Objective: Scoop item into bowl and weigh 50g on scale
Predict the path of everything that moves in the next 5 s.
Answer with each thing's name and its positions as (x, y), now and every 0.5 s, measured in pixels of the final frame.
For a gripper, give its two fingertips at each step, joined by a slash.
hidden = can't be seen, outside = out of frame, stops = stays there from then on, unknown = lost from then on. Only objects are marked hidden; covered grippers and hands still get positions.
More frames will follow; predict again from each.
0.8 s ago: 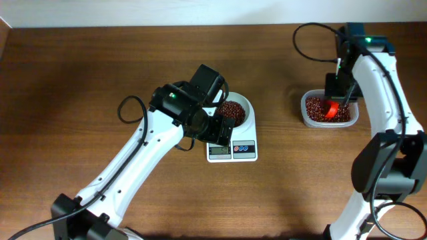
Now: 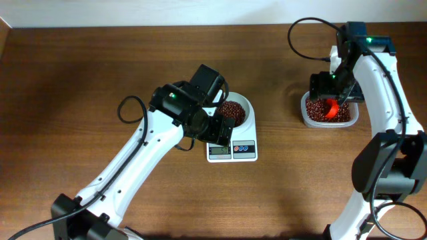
robot's left gripper: (194, 131)/(228, 137) (194, 131)/(228, 137) (194, 131)/(228, 137) (194, 131)/(228, 137) (194, 131)/(228, 137) (194, 131)/(228, 137) (194, 131)/(228, 137) (194, 131)/(228, 137) (194, 131)/(228, 137) (201, 118)/(234, 124) (201, 118)/(234, 124)
robot's right gripper: (313, 99)/(344, 101) (310, 102)/(343, 105) (309, 96)/(342, 99) (309, 96)/(342, 99) (309, 96)/(342, 99) (301, 89)/(336, 89) (342, 103)/(394, 100) (309, 163)/(347, 161) (321, 137)/(359, 138) (314, 143)/(350, 145) (314, 143)/(350, 145)

